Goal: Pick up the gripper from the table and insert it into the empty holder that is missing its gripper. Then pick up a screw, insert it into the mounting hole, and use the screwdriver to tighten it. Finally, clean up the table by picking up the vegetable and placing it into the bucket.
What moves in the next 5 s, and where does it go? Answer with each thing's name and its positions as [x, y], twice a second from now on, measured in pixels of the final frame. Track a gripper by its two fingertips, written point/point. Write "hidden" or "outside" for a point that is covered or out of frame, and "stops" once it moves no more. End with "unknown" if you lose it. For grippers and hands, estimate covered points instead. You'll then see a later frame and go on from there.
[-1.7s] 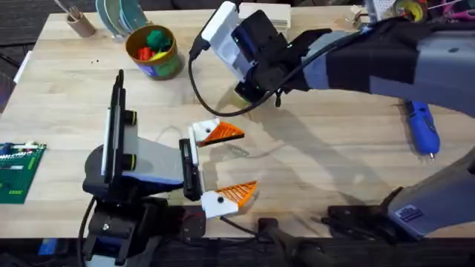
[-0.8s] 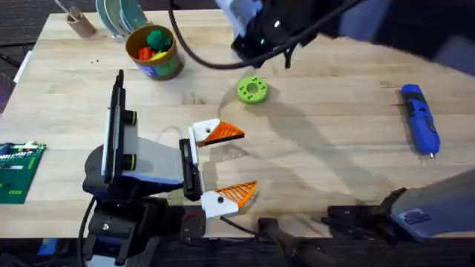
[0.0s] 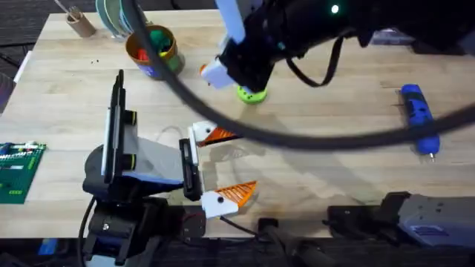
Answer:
right gripper: [201, 71]/[203, 67] [200, 93]/[202, 90] [199, 109]/[201, 105] [198, 118]/[200, 115] [199, 121]/[201, 118] [200, 125]/[203, 121] [203, 128]/[205, 125] [203, 130]/[206, 126] [198, 130]/[201, 123] [202, 111]/[208, 100] [258, 47]/[265, 34]

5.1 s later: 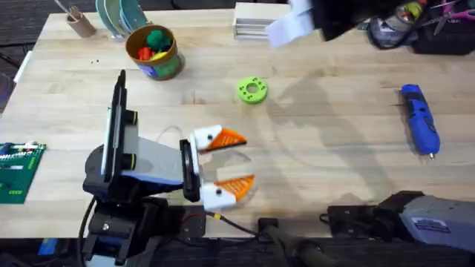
small black screw: [210, 137] [212, 154] [212, 151] stops
left gripper: [246, 142]/[254, 176] [251, 156]/[251, 159] [250, 153]/[250, 156] stops
right gripper: [270, 36]/[276, 22] [332, 22]/[338, 10] [401, 46]/[413, 38] [461, 56]/[466, 51] [449, 62]/[468, 59] [422, 90]/[445, 89] [404, 103]/[429, 103] [393, 110]/[421, 109] [395, 109]/[420, 108] [398, 108]/[420, 107] [400, 108]/[418, 105]

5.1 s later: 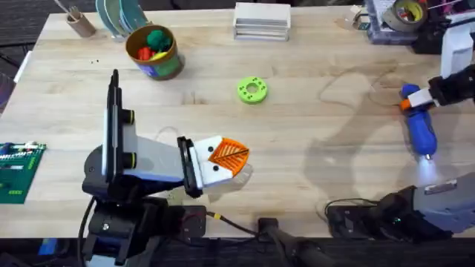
blue electric screwdriver: [419, 121] [419, 121] [438, 94] [440, 58] [457, 35] [446, 34] [379, 33] [301, 31] [254, 45] [226, 59] [217, 71]
right gripper: [401, 108]/[418, 105] [401, 107]/[418, 104] [420, 78]/[437, 77] [428, 31]/[445, 35] outside outside outside [304, 1]/[321, 1] [252, 15]/[270, 4] [210, 62]/[227, 40] [202, 74]/[218, 51]

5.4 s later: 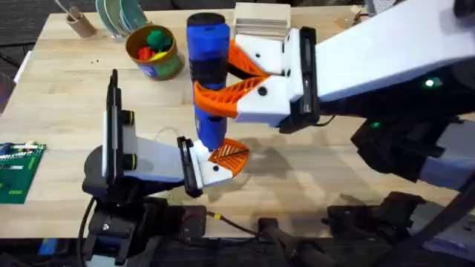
blue electric screwdriver: [209, 80] [207, 81] [206, 82] [227, 58] [284, 27] [325, 28] [323, 42] [307, 62] [306, 70] stops
right gripper: [195, 84]/[211, 59] [193, 85]/[209, 61] [192, 86]/[208, 62] [214, 58]/[231, 37] [273, 18]/[291, 8] [311, 21]/[326, 13] [306, 43]/[316, 28] [292, 68]/[298, 53] [289, 78]/[294, 61] [286, 88]/[295, 45] [286, 57]/[308, 27]

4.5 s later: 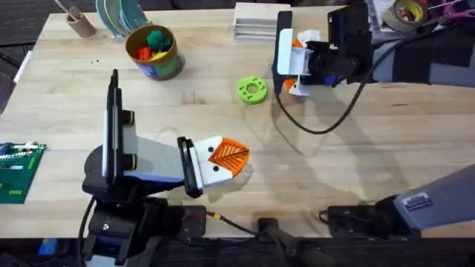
small black screw: [211, 149] [211, 148] [211, 148] [206, 130] [201, 123] [177, 120] [145, 119] hidden hidden hidden hidden
left gripper: [249, 150]/[249, 152] [248, 149]/[249, 152] [248, 149]/[249, 153] [243, 133]/[256, 172] [237, 123]/[255, 165] [213, 114]/[240, 142] [176, 103]/[197, 117] [165, 88]/[150, 106] [153, 70]/[116, 91] [125, 90]/[79, 116] [135, 104]/[101, 122]
right gripper: [286, 88]/[295, 45] [286, 57]/[308, 27] [286, 25]/[321, 9] [291, 43]/[312, 34] [292, 53]/[310, 44] [293, 58]/[310, 48] [295, 56]/[312, 47] [295, 55]/[312, 46] [295, 55]/[312, 46] [295, 64]/[312, 54] [296, 72]/[313, 63]

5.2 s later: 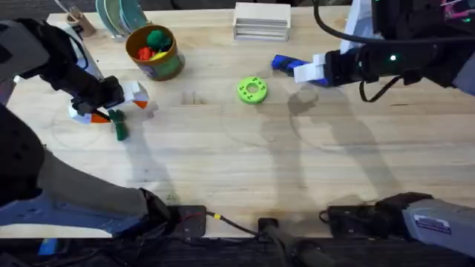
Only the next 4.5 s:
green toy vegetable bundle: [118, 124] [118, 124] [118, 124] [118, 124] [118, 124] [112, 102] [105, 74] [113, 58] [130, 50] [147, 42]
left gripper: [145, 108]/[111, 122] [145, 113]/[112, 126] [140, 116]/[105, 129] [138, 117]/[108, 128] [136, 118]/[111, 127] [126, 95]/[106, 101] [113, 66]/[99, 70] [118, 49]/[106, 52] [134, 40]/[122, 44] [151, 31]/[138, 36]

